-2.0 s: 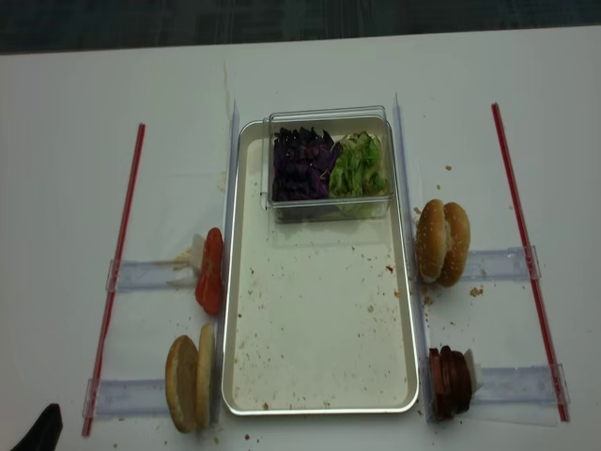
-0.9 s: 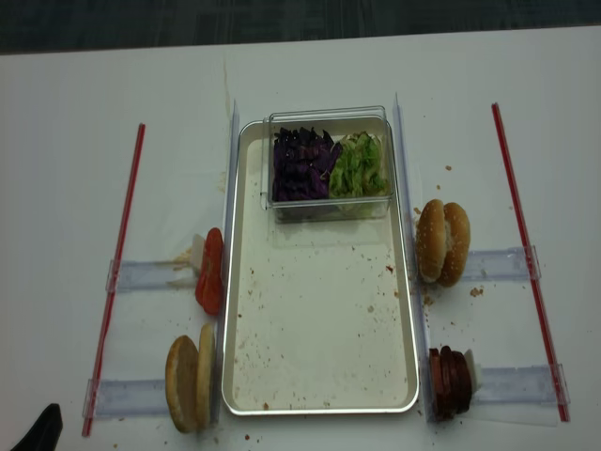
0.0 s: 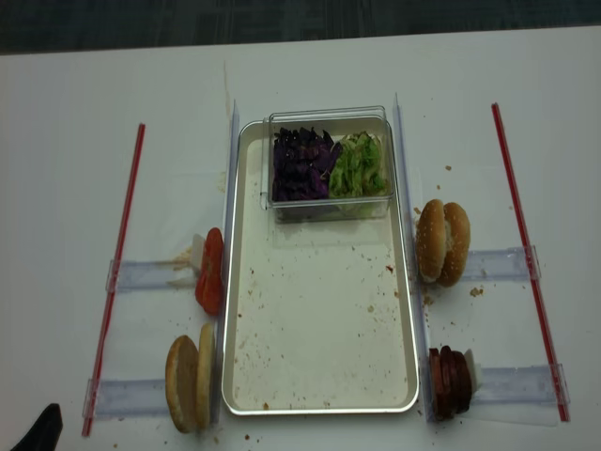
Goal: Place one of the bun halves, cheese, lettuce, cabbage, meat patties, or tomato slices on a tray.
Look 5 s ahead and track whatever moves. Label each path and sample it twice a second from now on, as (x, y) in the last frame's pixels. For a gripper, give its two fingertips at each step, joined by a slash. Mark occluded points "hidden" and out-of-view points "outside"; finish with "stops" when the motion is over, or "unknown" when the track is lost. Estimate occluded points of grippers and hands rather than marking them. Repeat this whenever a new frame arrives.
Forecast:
black gripper: (52, 405)/(58, 406) (63, 399)/(71, 400) (68, 404)/(86, 407) (75, 408)/(97, 411) (78, 384)/(100, 387) (78, 352)/(101, 354) (93, 340)/(115, 343) (117, 335)/(140, 338) (172, 348)/(195, 352) (191, 359)/(213, 364) (196, 362)/(219, 366)

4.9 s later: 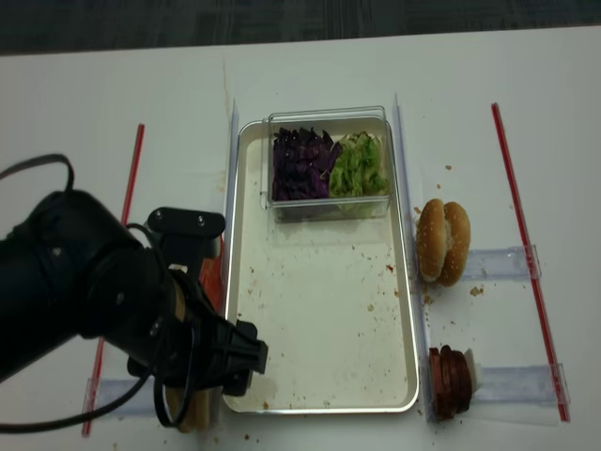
pale bun half: (205, 376) (205, 376) (204, 376) (204, 377) (203, 378) (205, 366) (208, 353) (204, 324) (187, 291) (203, 280) (256, 262)
golden-brown bun half: (183, 383) (181, 385) (179, 388) (181, 387) (183, 386) (184, 386) (185, 386) (186, 386) (186, 386) (192, 385) (202, 383)
black gripper: (196, 361)/(219, 365) (195, 366)/(218, 371) (195, 372)/(216, 376) (196, 372)/(213, 375) (197, 371)/(211, 374) (199, 359)/(213, 362) (201, 345)/(215, 348) (197, 317)/(211, 319) (179, 284)/(194, 287) (195, 274)/(210, 276) (247, 257)/(261, 255)

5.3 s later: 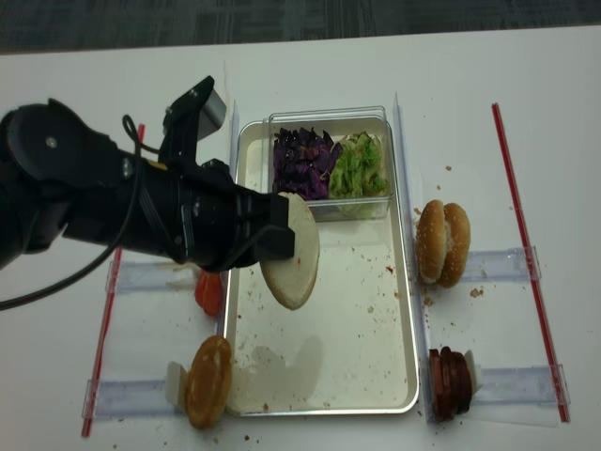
pale bun half: (290, 251) (298, 268) (305, 285) (303, 292) (301, 299) (319, 312) (326, 315) stops
black gripper: (280, 246)/(293, 242) (288, 263)/(301, 260) (297, 279)/(309, 278) (295, 285)/(308, 284) (294, 290)/(306, 289) (285, 296)/(315, 285) (280, 289)/(319, 276) (285, 259)/(327, 245) (241, 272)/(283, 266) (191, 291)/(232, 294) (155, 284)/(195, 290)

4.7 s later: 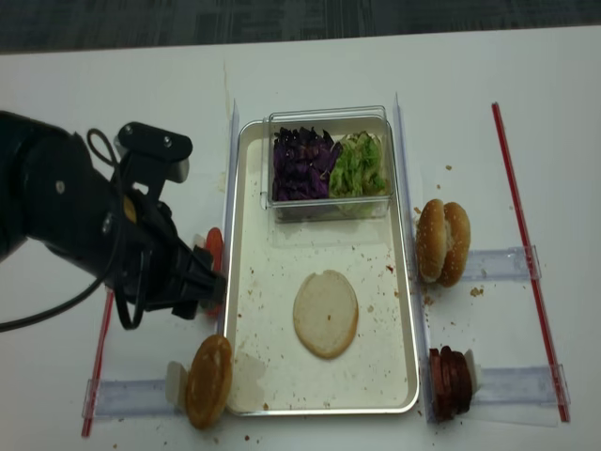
black gripper: (173, 298)/(214, 304) (145, 276)/(184, 282) (103, 256)/(137, 261) (72, 254)/(99, 258) (55, 317)/(76, 320) (46, 390)/(59, 393) (44, 408)/(53, 410) (39, 402)/(47, 403) stops

